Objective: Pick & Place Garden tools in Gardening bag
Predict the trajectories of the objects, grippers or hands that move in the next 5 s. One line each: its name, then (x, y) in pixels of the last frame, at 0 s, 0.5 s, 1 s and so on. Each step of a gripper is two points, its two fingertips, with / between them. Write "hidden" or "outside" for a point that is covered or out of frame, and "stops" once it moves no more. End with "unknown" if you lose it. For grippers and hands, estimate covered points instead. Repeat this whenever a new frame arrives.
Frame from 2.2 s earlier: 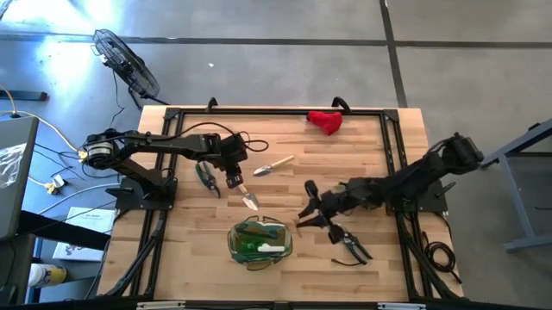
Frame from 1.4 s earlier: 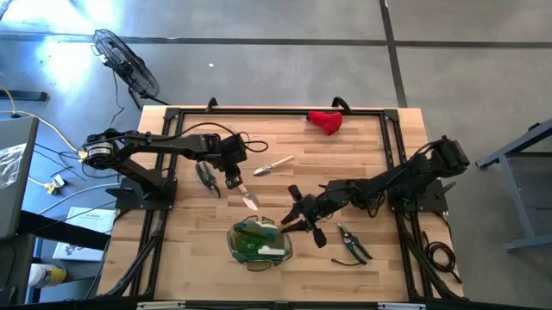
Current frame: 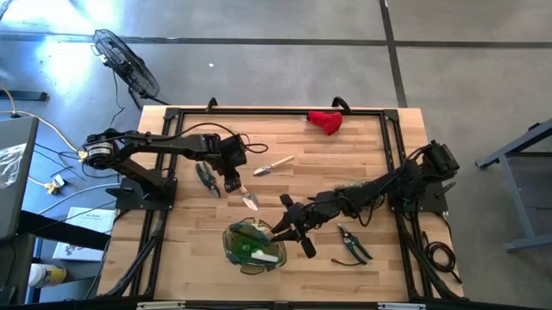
robot's left gripper: (237, 175)/(239, 182) (231, 187)/(234, 193) (232, 186)/(234, 192) (232, 193)/(234, 199) (232, 192)/(234, 198) (232, 191)/(234, 197) (229, 192)/(231, 198) (221, 192)/(223, 199) (218, 192)/(219, 199) (206, 178)/(205, 186) (209, 166)/(205, 173)
robot's right gripper: (271, 239)/(270, 236) (273, 234)/(273, 231) (277, 236)/(277, 232) (278, 239)/(277, 234) (276, 241)/(276, 234) (276, 244)/(275, 235) (279, 243)/(277, 234) (290, 254)/(286, 241) (293, 260)/(287, 240) (297, 224)/(294, 204) (290, 189)/(290, 172)

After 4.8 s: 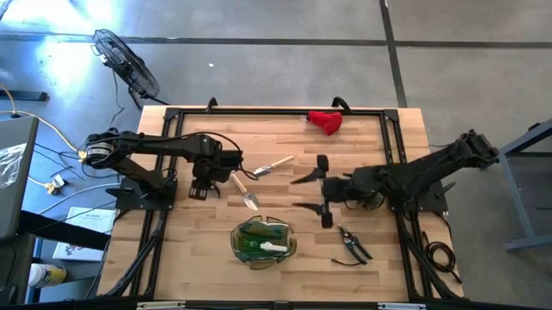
green-handled pruning shears: (207, 178) (207, 178) (207, 178) (207, 178) (207, 178) (207, 178) (207, 178) (208, 178) (212, 174) (219, 171) (220, 172)
robot's left gripper: (205, 177)/(203, 185) (213, 165)/(208, 172) (211, 165)/(205, 171) (209, 164)/(204, 170) (210, 164)/(204, 169) (212, 165)/(206, 171) (211, 165)/(205, 171) (210, 164)/(205, 169) (207, 170)/(206, 171) (209, 167)/(208, 168) (222, 165)/(222, 167)
robot's right gripper: (292, 202)/(291, 183) (289, 189)/(289, 172) (290, 191)/(289, 174) (290, 191)/(289, 174) (291, 191)/(289, 175) (291, 192)/(290, 175) (290, 192)/(289, 176) (287, 196)/(285, 180) stops

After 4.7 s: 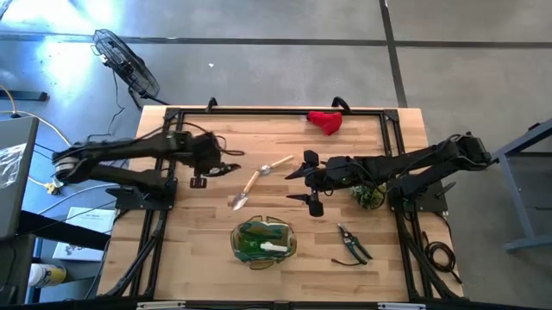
green-handled pruning shears: (223, 170) (219, 179) (212, 202) (210, 221) (217, 235) (228, 242) (235, 236) (238, 232) (243, 231) stops
robot's left gripper: (213, 165)/(213, 167) (223, 176)/(223, 178) (223, 206)/(222, 208) (218, 223)/(218, 225) (226, 234)/(226, 237) (234, 238)/(234, 240) (237, 233)/(237, 236) (238, 230)/(238, 232) (244, 230)/(244, 232) stops
robot's right gripper: (286, 195)/(285, 179) (286, 195)/(284, 179) (286, 197)/(284, 180) (281, 191)/(280, 174) (280, 184)/(278, 167) (283, 188)/(278, 171) (284, 192)/(279, 175) stops

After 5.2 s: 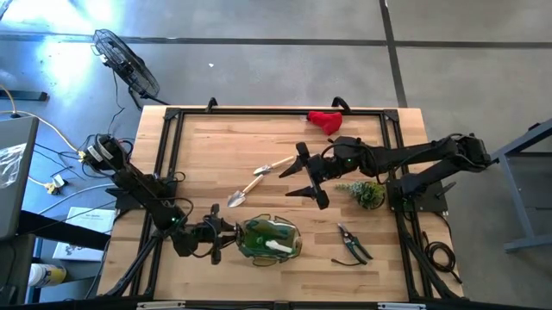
robot's left gripper: (242, 232)/(242, 237) (242, 232)/(242, 237) (242, 230)/(243, 238) (241, 230)/(241, 242) (237, 227)/(237, 238) (228, 215)/(229, 226) (220, 197)/(222, 207) (216, 181)/(221, 190) (222, 176)/(227, 184) (222, 172)/(228, 180) (223, 178)/(228, 185)
robot's right gripper: (285, 194)/(279, 177) (285, 194)/(279, 177) (286, 194)/(280, 178) (286, 194)/(280, 178) (286, 195)/(280, 179) (287, 196)/(280, 180) (284, 150)/(289, 134) (311, 112)/(321, 104) (320, 113)/(328, 109) (320, 122)/(327, 117) (324, 122)/(333, 117)

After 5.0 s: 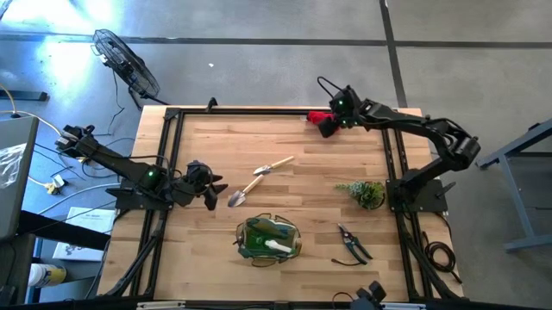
red gardening gloves: (325, 121) (325, 121) (325, 121) (325, 121) (323, 121) (322, 121) (317, 124) (310, 127) (298, 134) (294, 136) (290, 132)
robot's right gripper: (324, 122)/(333, 117) (327, 124)/(336, 120) (326, 125)/(334, 120) (326, 126)/(334, 122) (329, 126)/(331, 124) (326, 128)/(326, 127) (323, 129)/(323, 128) (317, 131)/(317, 131) (307, 136)/(308, 136) (302, 139)/(302, 138) (299, 134)/(299, 134)

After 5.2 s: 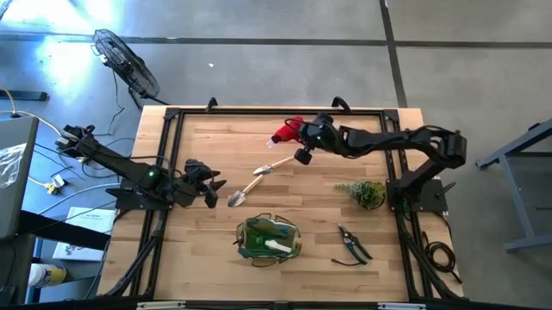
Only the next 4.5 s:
red gardening gloves: (289, 131) (285, 137) (284, 140) (281, 146) (276, 160) (273, 170) (272, 175) (272, 178) (272, 181) (272, 184)
robot's left gripper: (221, 173)/(227, 181) (224, 175)/(229, 183) (231, 178)/(236, 188) (232, 173)/(240, 190) (239, 175)/(243, 196) (238, 173)/(243, 194) (239, 174)/(244, 195) (240, 170)/(244, 193) (242, 170)/(246, 193) (247, 169)/(252, 193)
robot's right gripper: (298, 134)/(298, 134) (294, 140)/(294, 140) (293, 142)/(294, 141) (288, 148)/(289, 148) (282, 160)/(282, 160) (279, 172)/(279, 172) (278, 175)/(278, 174) (278, 175)/(278, 175) (278, 182)/(278, 181) (279, 184)/(279, 183)

